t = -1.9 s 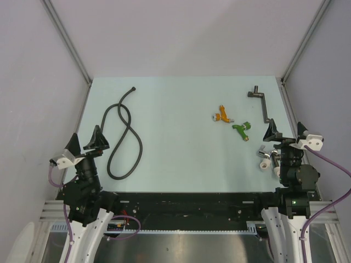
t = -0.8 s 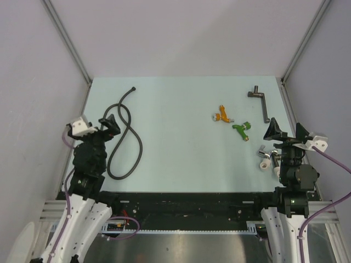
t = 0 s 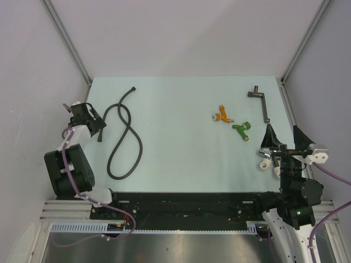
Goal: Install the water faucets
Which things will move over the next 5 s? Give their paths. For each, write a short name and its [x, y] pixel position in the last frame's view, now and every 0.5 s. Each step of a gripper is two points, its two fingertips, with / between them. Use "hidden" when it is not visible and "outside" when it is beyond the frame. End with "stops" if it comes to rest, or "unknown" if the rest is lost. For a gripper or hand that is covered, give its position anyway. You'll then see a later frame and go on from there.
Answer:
dark flexible hose: [124, 133] [124, 133] [125, 133] [126, 131] [128, 129] [129, 128] [129, 128] [129, 128] [129, 128] [130, 126] [134, 89]
robot's left gripper: [88, 136]/[101, 126] [94, 139]/[103, 134] [105, 136]/[107, 135] [113, 102]/[115, 102] [107, 34]/[107, 34] [134, 99]/[147, 94] [139, 101]/[147, 92] [140, 96]/[145, 88] [142, 94]/[144, 90] [144, 91]/[144, 91] [140, 28]/[140, 28]
robot's right gripper: [269, 123]/[294, 124] [269, 124]/[294, 125] [269, 124]/[294, 125] [270, 124]/[295, 126] [269, 124]/[294, 126] [267, 125]/[292, 125] [265, 124]/[290, 124] [262, 123]/[287, 122] [261, 122]/[285, 122] [260, 122]/[285, 121] [258, 123]/[283, 121]

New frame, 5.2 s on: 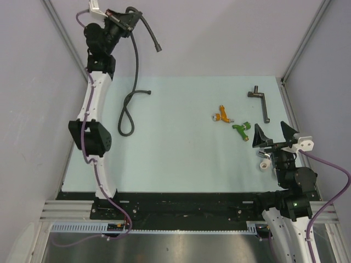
dark flexible hose: [136, 77] [150, 102] [155, 118] [156, 121] stops
green faucet: [242, 130] [242, 130] hidden [242, 130] [242, 130] [242, 130] [242, 130] [241, 130] [233, 127] [201, 112] [164, 118]
robot's left gripper: [141, 14]/[141, 14] [173, 87]/[173, 87] [170, 137]/[170, 137] [173, 142]/[174, 141] [153, 135]/[166, 130] [134, 118]/[153, 120] [123, 123]/[144, 125] [118, 123]/[139, 125] [121, 123]/[141, 125] [137, 121]/[153, 124] [153, 122]/[164, 123]
robot's right gripper: [256, 123]/[280, 121] [231, 125]/[249, 116] [203, 140]/[213, 132] [179, 171]/[189, 159] [181, 167]/[192, 157] [225, 131]/[241, 133] [237, 133]/[251, 136] [235, 136]/[246, 138] [235, 137]/[239, 137] [204, 122]/[208, 121] [167, 131]/[170, 128]

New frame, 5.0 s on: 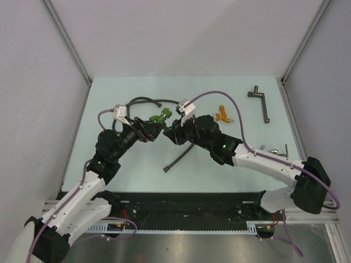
green faucet: [161, 119] [160, 119] [157, 123] [143, 118] [127, 117] [123, 117] [123, 118] [122, 118] [121, 118] [121, 118] [121, 114]
robot's left gripper: [154, 122]/[164, 123] [162, 124]/[167, 124] [163, 124]/[166, 124] [141, 111]/[145, 111] [129, 118]/[134, 118] [124, 118]/[129, 118] stops
robot's right gripper: [165, 131]/[169, 129] [162, 132]/[166, 130] [159, 136]/[162, 133] [173, 136]/[184, 126] [182, 148]/[192, 138] [188, 148]/[199, 139] [189, 157]/[198, 144] [178, 173]/[179, 158] [174, 175]/[174, 167] [172, 173]/[172, 171] [163, 158]/[164, 156]

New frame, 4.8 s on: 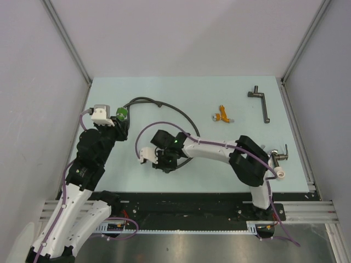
dark flexible hose: [158, 123] [149, 116] [149, 113] [145, 115] stops
green faucet: [121, 118] [122, 106] [132, 90] [145, 93] [153, 104] [156, 110] [156, 114] [158, 116] stops
robot's left gripper: [122, 119]/[128, 119] [124, 104]/[129, 104] [139, 86]/[143, 88] [153, 90]/[156, 94] [162, 105]/[165, 108] [164, 110]/[167, 114] [163, 114]/[166, 118] [165, 116]/[168, 121] stops
robot's right gripper: [167, 171]/[167, 169] [171, 118]/[172, 116] [179, 102]/[181, 100] [163, 118]/[163, 116] [158, 123]/[159, 121] [155, 128]/[156, 125] [156, 130]/[157, 127] [155, 134]/[155, 131] [158, 132]/[159, 129] stops

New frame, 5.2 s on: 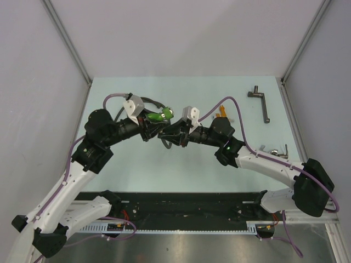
dark flexible hose: [144, 117] [145, 117] [144, 117] [144, 117] [144, 117] [145, 117] [145, 118] [146, 118] [146, 120] [147, 122] [148, 124]
green faucet: [160, 117] [162, 118] [161, 117] [161, 117] [163, 118] [163, 118] [165, 120] [168, 122] [171, 128] [175, 135] [177, 143]
robot's left gripper: [167, 118]/[170, 122] [169, 119]/[171, 124] [168, 118]/[171, 122] [168, 117]/[171, 122] [170, 119]/[173, 123] [170, 119]/[173, 124] [172, 121]/[175, 125] [176, 123]/[178, 128] [181, 129]/[182, 135] [185, 139]/[184, 145] [186, 148]/[185, 153]
robot's right gripper: [159, 134]/[159, 131] [162, 132]/[162, 129] [161, 134]/[161, 132] [160, 136]/[160, 133] [160, 135]/[161, 132] [162, 133]/[162, 131] [162, 135]/[163, 132] [165, 137]/[166, 134] [169, 141]/[169, 139] [173, 150]/[172, 147] [173, 155]/[172, 152]

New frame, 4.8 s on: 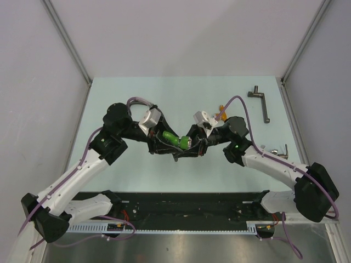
dark flexible hose: [148, 124] [148, 125] [150, 129] [159, 143] [157, 144] [158, 143] [162, 135] [166, 121] stops
green faucet: [177, 141] [177, 146] [177, 147] [176, 141] [152, 119] [129, 117] [130, 119] stops
robot's left gripper: [186, 146]/[184, 151] [187, 151]/[185, 157] [187, 153]/[185, 159] [185, 146]/[183, 151] [156, 120]/[159, 122] [132, 118]/[137, 119] [131, 120]/[136, 121] stops
robot's right gripper: [173, 154]/[172, 151] [174, 157]/[173, 154] [175, 159]/[172, 155] [177, 152]/[172, 138] [165, 144]/[171, 131] [164, 160]/[170, 154] [181, 134]/[181, 134] [197, 120]/[206, 119] [202, 151]/[208, 148] [192, 173]/[196, 170] [174, 161]/[177, 156]

